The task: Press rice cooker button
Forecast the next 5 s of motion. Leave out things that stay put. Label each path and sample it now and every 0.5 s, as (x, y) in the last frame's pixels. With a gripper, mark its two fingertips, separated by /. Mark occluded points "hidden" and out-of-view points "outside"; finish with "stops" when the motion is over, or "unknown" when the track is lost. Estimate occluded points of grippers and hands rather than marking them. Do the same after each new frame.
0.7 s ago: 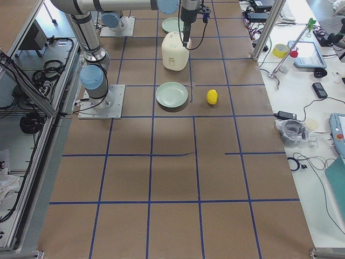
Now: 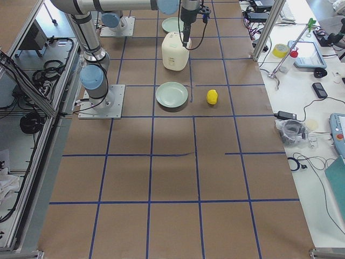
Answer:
robot gripper: (185, 45)/(186, 44) (184, 46)/(185, 45) (183, 46)/(185, 45) (183, 46)/(185, 45) (183, 46)/(185, 45) (182, 43)/(184, 42) (181, 40)/(183, 39) (178, 42)/(179, 41) (174, 44)/(176, 43) stops

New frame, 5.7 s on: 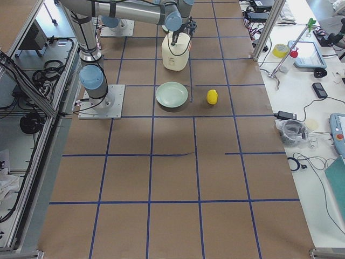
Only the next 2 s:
cream rice cooker lid: (176, 41) (177, 34) (178, 26) (178, 21) (178, 21)
robot gripper: (172, 45)/(174, 45) (179, 42)/(180, 41) (185, 39)/(187, 38) (191, 38)/(192, 38) (194, 45)/(195, 44)

